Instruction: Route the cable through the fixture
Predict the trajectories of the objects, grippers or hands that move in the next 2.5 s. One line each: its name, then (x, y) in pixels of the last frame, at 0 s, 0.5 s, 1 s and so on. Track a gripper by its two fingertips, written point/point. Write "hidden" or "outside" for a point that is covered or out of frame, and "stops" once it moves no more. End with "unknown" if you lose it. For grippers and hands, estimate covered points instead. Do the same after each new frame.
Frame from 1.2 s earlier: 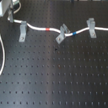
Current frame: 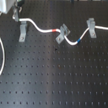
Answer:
white cable with colored bands: (42, 31) (41, 31) (40, 30) (39, 30) (40, 31) (40, 31)
robot gripper: (17, 21)/(19, 19) (16, 19)/(18, 18) (15, 20)/(17, 18) (15, 20)/(16, 19) (15, 22)/(17, 21) (16, 25)/(18, 24)

